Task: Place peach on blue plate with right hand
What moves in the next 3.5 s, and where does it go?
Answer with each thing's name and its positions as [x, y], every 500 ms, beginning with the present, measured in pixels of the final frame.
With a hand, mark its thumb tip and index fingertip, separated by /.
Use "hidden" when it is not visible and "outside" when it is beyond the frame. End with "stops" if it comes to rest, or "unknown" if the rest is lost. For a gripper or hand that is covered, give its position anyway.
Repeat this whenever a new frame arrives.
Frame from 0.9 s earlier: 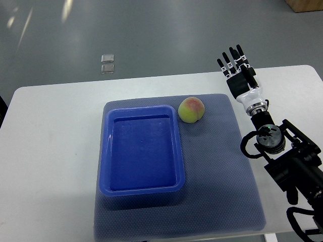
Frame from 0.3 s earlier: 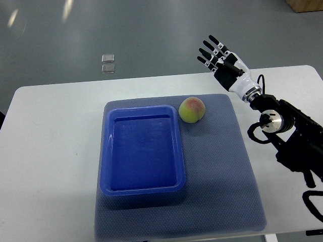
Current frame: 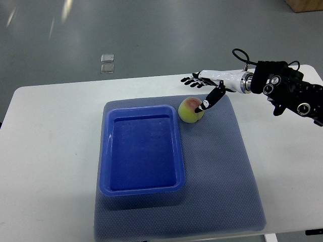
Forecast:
yellow-red peach: [191, 110] [191, 110] [190, 111] [189, 85] [151, 123] [128, 148] [128, 151] [128, 151]
black and white robot hand: [196, 111]/[182, 81] [194, 121]/[180, 92] [189, 122]/[181, 101] [191, 97]/[176, 75] [153, 135]/[138, 114] [136, 149]/[118, 124] [166, 103]/[150, 72] [202, 53]/[193, 25]

